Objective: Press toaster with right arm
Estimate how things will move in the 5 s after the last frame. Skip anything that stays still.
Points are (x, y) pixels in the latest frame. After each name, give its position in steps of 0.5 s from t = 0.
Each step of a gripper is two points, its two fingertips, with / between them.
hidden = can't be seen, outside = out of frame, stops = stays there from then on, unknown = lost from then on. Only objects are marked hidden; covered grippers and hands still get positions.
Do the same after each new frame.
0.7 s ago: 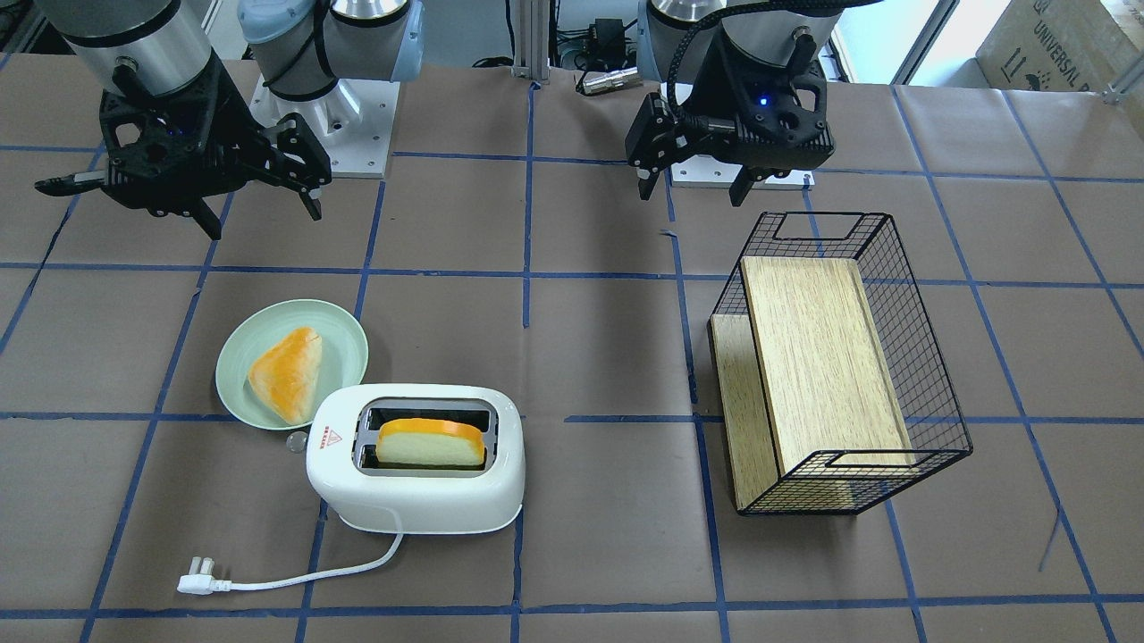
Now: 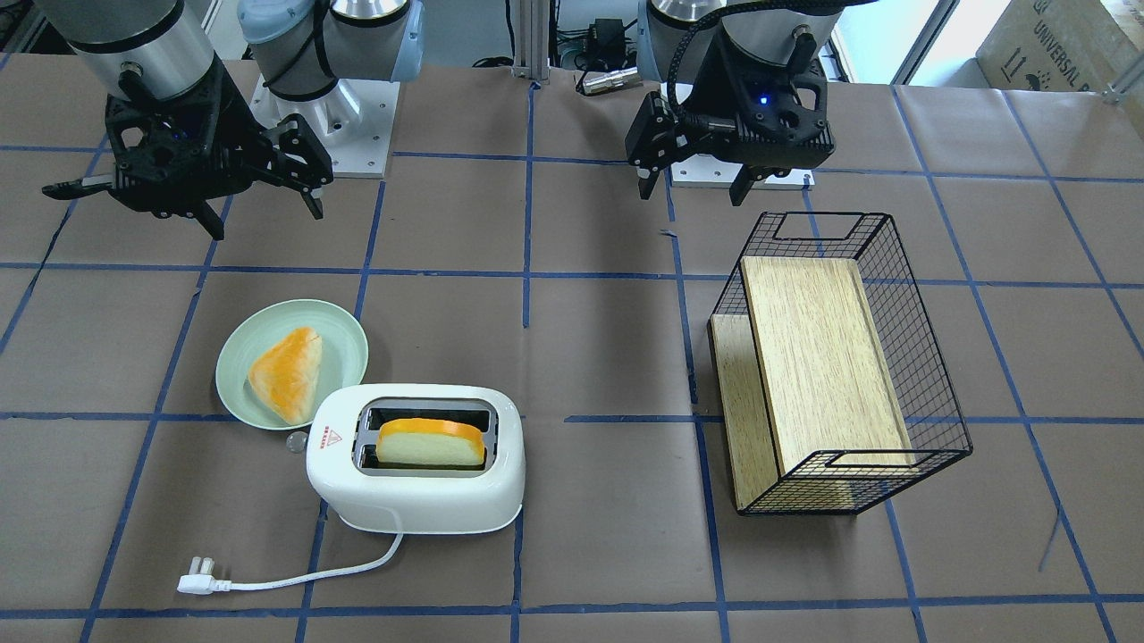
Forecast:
left gripper: (222, 239)/(318, 218) (224, 245)/(320, 219) (222, 279)/(309, 241) (221, 356)/(283, 301) (248, 394)/(291, 358) (276, 432)/(300, 415) (285, 448)/(304, 435) (289, 456)/(307, 442) (293, 464)/(309, 450) (295, 464)/(311, 450) (283, 458)/(304, 441)

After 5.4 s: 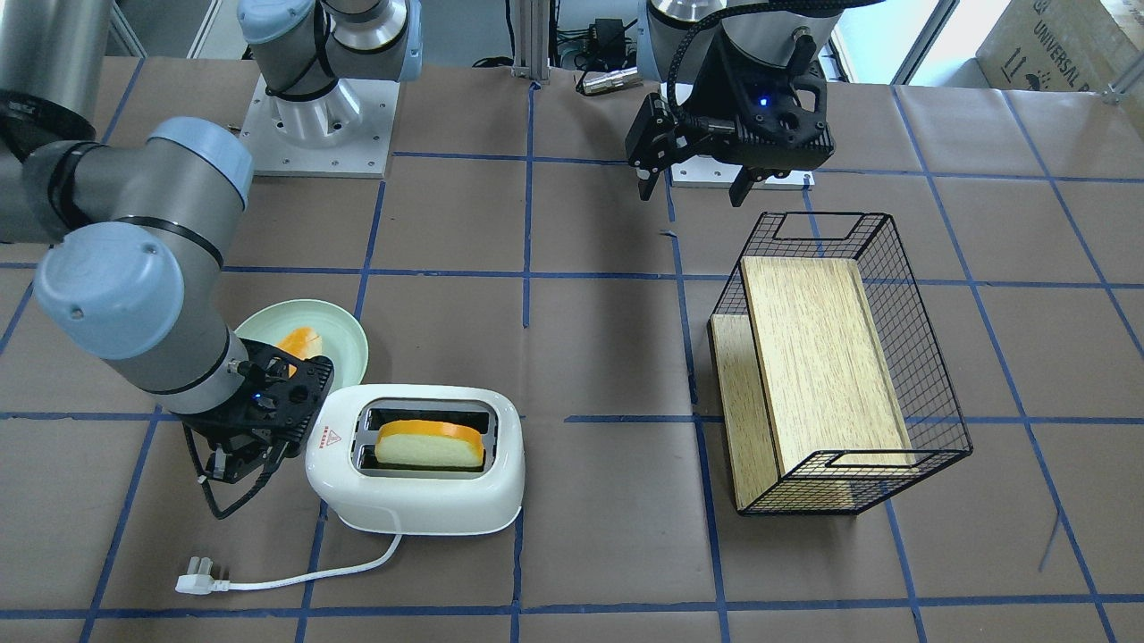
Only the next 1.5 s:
left gripper: (274, 452)/(298, 434) (253, 340)/(305, 328) (232, 228)/(311, 223) (216, 143)/(316, 143)

